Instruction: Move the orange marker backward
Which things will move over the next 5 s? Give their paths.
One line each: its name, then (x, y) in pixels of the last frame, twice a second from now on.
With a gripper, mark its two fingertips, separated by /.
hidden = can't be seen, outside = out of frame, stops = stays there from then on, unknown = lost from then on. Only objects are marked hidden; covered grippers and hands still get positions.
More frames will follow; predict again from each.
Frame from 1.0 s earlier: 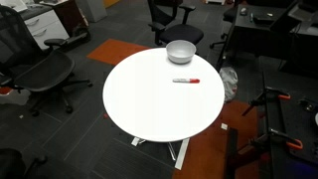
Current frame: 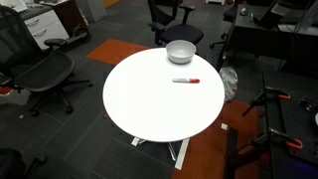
gripper: outside/(264, 24) (241, 8)/(239, 30) (218, 23)/(216, 39) (209, 38)/(205, 52) (207, 45)/(201, 59) (204, 43)/(200, 57) (199, 46)/(197, 59) (197, 57)/(196, 70) (189, 61)/(189, 74) (186, 65)/(185, 77) (184, 69)/(183, 81)

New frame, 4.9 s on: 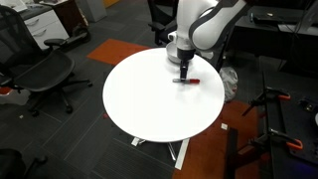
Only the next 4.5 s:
orange-capped marker: (186, 81) (186, 80) (186, 78) (179, 76) (167, 76) (148, 78) (143, 83) (141, 86) stops
gripper: (184, 69)/(183, 80) (183, 73)/(182, 83) (181, 76)/(181, 79) (178, 76)/(177, 78) (163, 74)/(162, 76) (144, 75)/(141, 77) (138, 76)/(135, 78) (139, 75)/(130, 81) (141, 72)/(128, 80) (152, 66)/(138, 74)

